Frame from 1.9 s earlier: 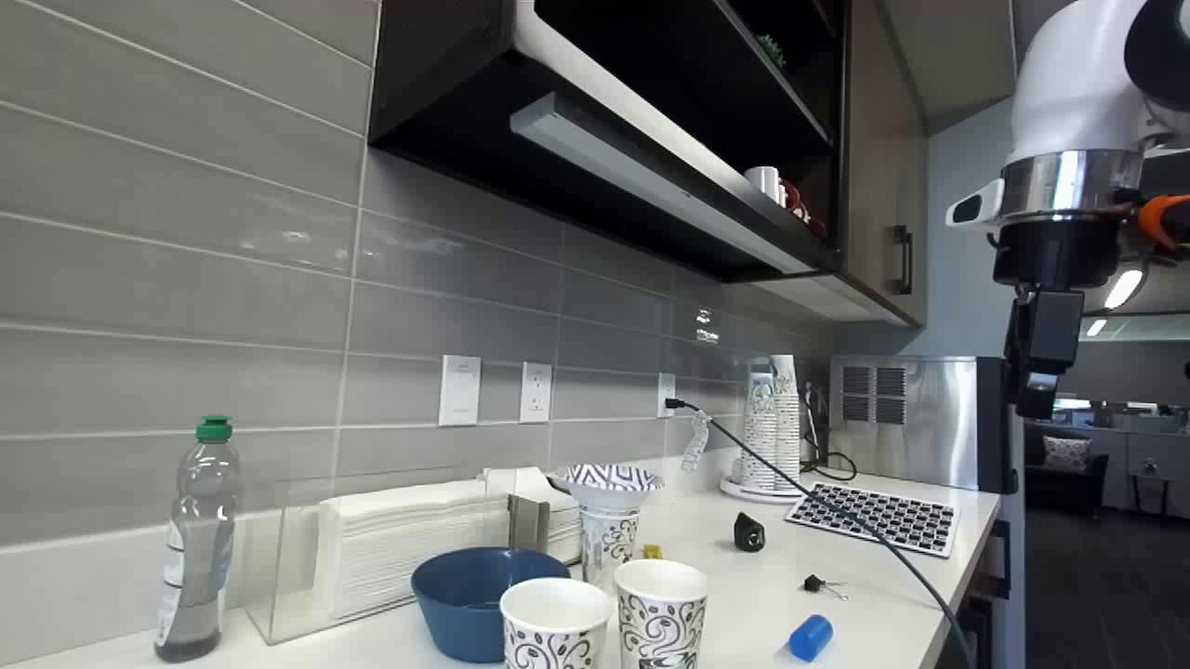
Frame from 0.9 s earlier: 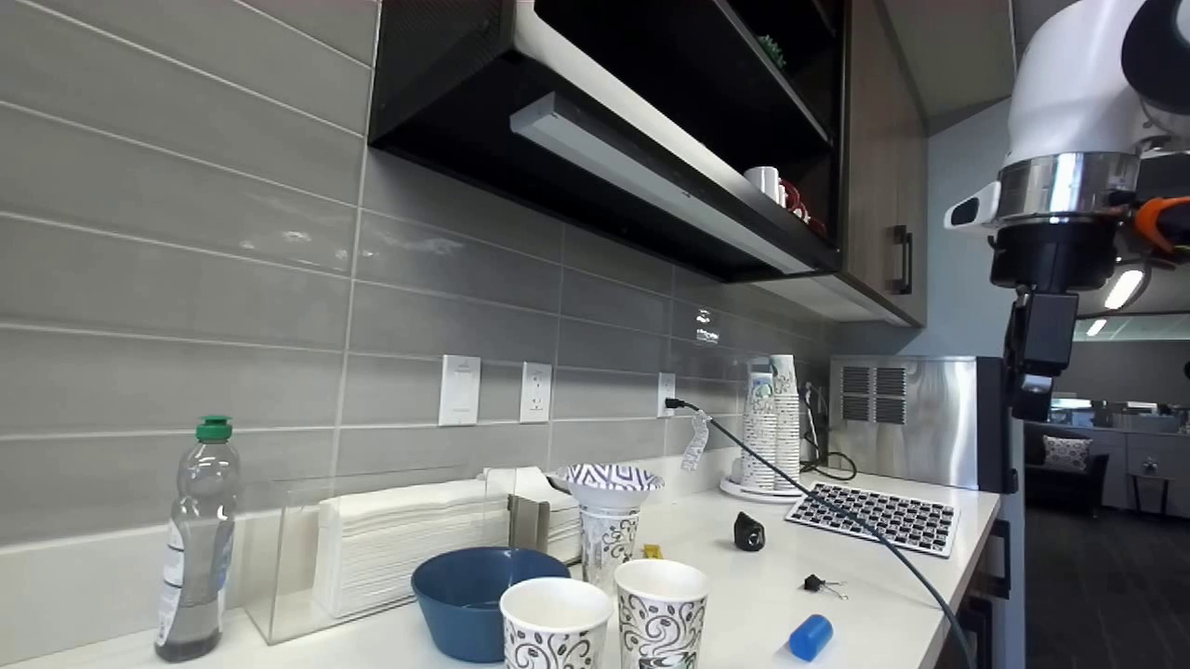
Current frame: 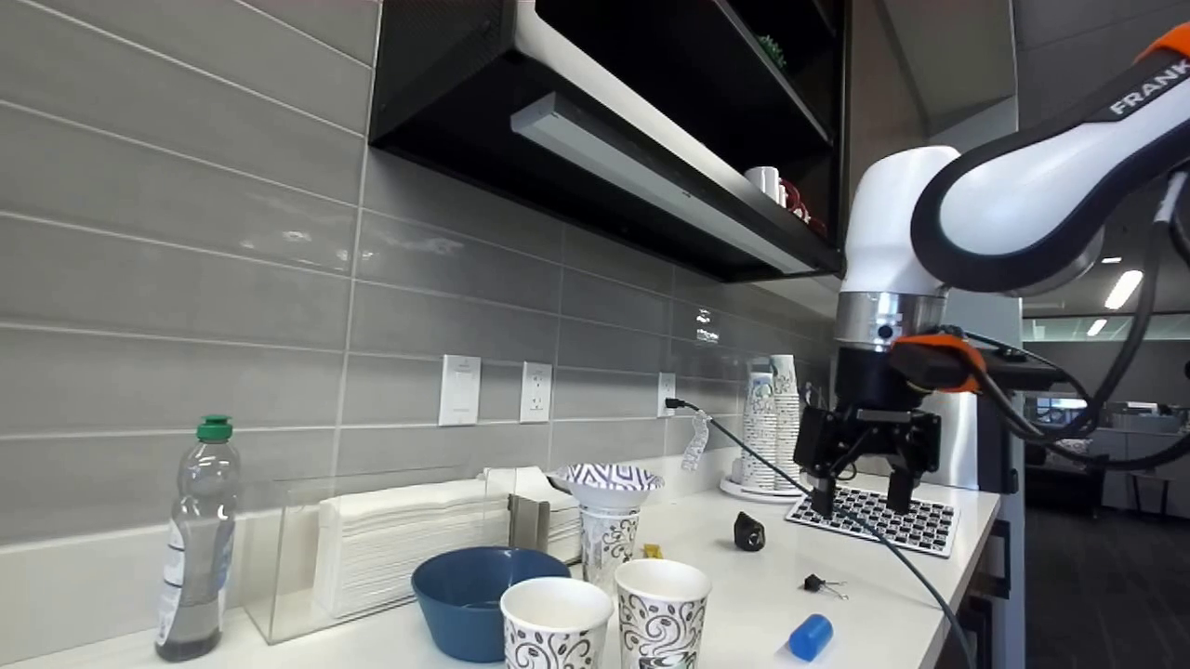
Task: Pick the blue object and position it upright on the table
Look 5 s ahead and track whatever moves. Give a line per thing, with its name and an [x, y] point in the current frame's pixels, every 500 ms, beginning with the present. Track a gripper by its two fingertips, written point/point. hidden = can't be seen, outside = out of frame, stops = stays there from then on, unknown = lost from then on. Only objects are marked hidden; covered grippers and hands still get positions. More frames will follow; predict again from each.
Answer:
blue cylinder block: [811, 637] [811, 637] [811, 637] [811, 637] [811, 637] [810, 637] [806, 636] [784, 613] [768, 582] [765, 581] [756, 575]
gripper: [893, 510]/[822, 512] [862, 535]/[781, 530] [871, 545]/[789, 538] [882, 604]/[795, 584] [858, 637]/[776, 605] [840, 637]/[775, 608] [826, 638]/[798, 625] [803, 615]/[776, 604] [774, 569]/[749, 562] [774, 574]/[749, 567] [759, 562]/[737, 556]

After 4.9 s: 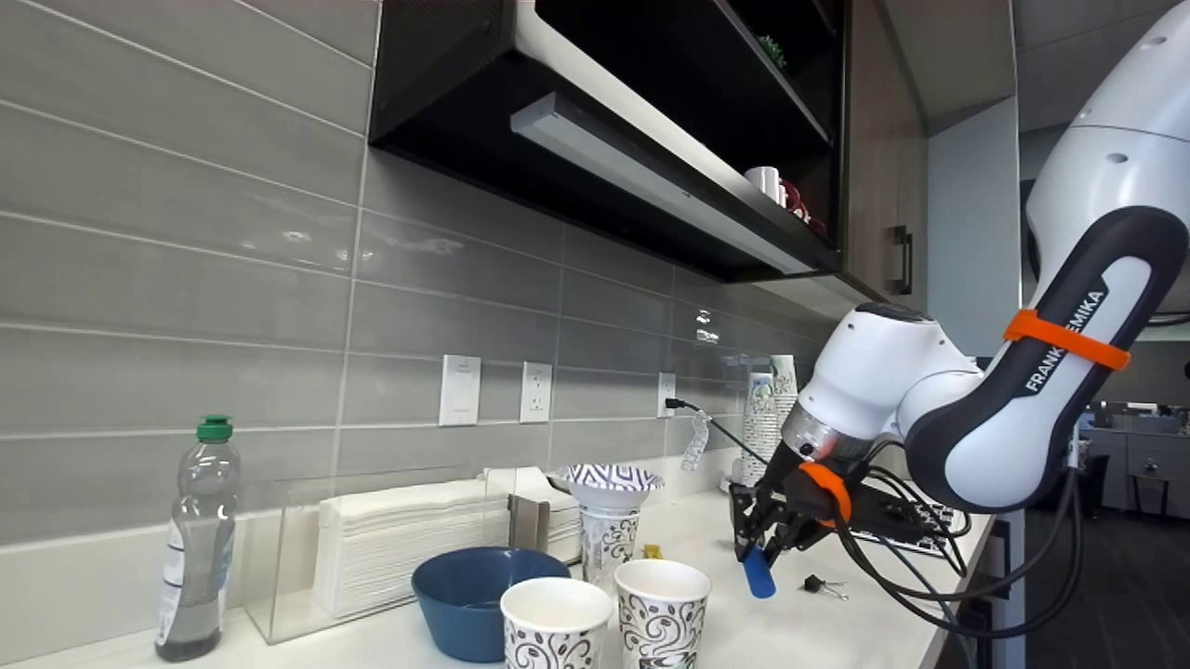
blue cylinder block: [757, 572] [748, 593] [727, 593] [717, 593] [709, 591] [705, 587] hidden hidden hidden hidden hidden
gripper: [761, 562]/[738, 557] [746, 578]/[729, 575] [718, 576]/[707, 575] [703, 574]/[693, 573] [702, 576]/[693, 576] [692, 566]/[685, 568] [677, 558]/[668, 560] [658, 559]/[649, 562] [650, 561]/[640, 565] stops

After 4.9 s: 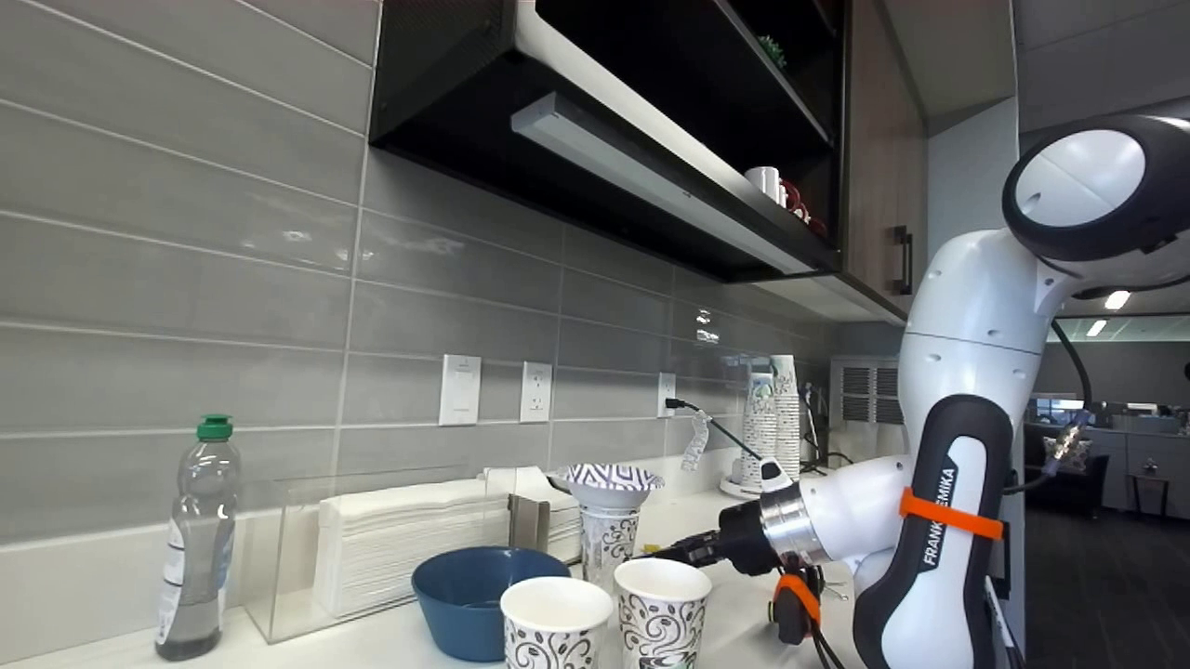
gripper: [645, 565]/[635, 570] [643, 562]/[633, 567] [649, 561]/[630, 570] [644, 564]/[634, 568] [654, 542]/[645, 545] [657, 558]/[647, 561] [655, 561]/[644, 564] [671, 557]/[647, 564] [686, 537]/[663, 548] [709, 548]/[692, 559] [741, 526]/[727, 532]

